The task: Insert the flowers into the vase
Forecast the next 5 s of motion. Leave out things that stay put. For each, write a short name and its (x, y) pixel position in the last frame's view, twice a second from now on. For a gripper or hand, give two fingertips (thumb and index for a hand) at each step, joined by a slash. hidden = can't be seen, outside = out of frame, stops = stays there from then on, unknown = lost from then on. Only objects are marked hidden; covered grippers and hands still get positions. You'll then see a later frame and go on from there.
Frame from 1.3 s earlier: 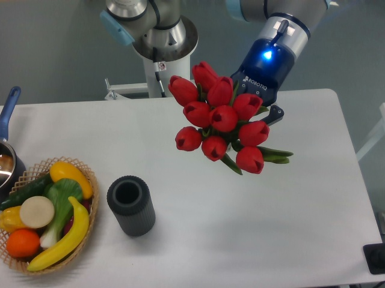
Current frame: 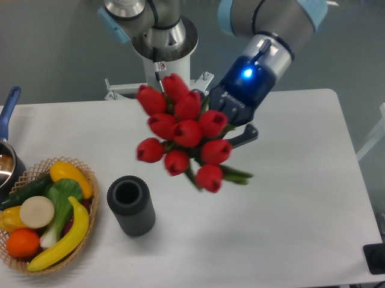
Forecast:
red tulip bouquet: (187, 135) (151, 142) (130, 139) (119, 142) (115, 149) (114, 155) (115, 162) (117, 168) (120, 174) (123, 179) (126, 182)
gripper: (200, 162)/(189, 154) (147, 185)/(138, 175) (131, 176)/(124, 165) (126, 175)/(120, 166) (119, 180)/(114, 170) (115, 184)/(110, 175) (117, 188)/(112, 179) (119, 191)/(114, 182) (122, 195)/(117, 186) (124, 197)/(120, 189) (127, 199)/(122, 191)

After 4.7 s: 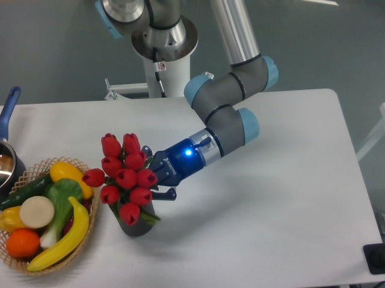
red tulip bouquet: (125, 181) (128, 184) (129, 185) (129, 190) (126, 192) (123, 193) (120, 194) (120, 194) (120, 194) (120, 194) (159, 215)
dark grey ribbed vase: (131, 206) (131, 206) (131, 206) (131, 206) (131, 206) (131, 206) (131, 206) (131, 206) (131, 206) (131, 206) (164, 226)
human hand: outside outside outside outside outside outside outside outside (114, 259)/(154, 236) (116, 221)/(157, 197) (144, 239)/(185, 223)
gripper: (126, 198)/(121, 190) (128, 200)/(122, 191) (130, 201)/(124, 192) (131, 203)/(124, 191) (133, 205)/(123, 188) (141, 208)/(125, 181) (147, 208)/(127, 176) (160, 206)/(139, 177) (197, 191)/(172, 167) (259, 137)/(227, 119) (282, 89)/(254, 70)

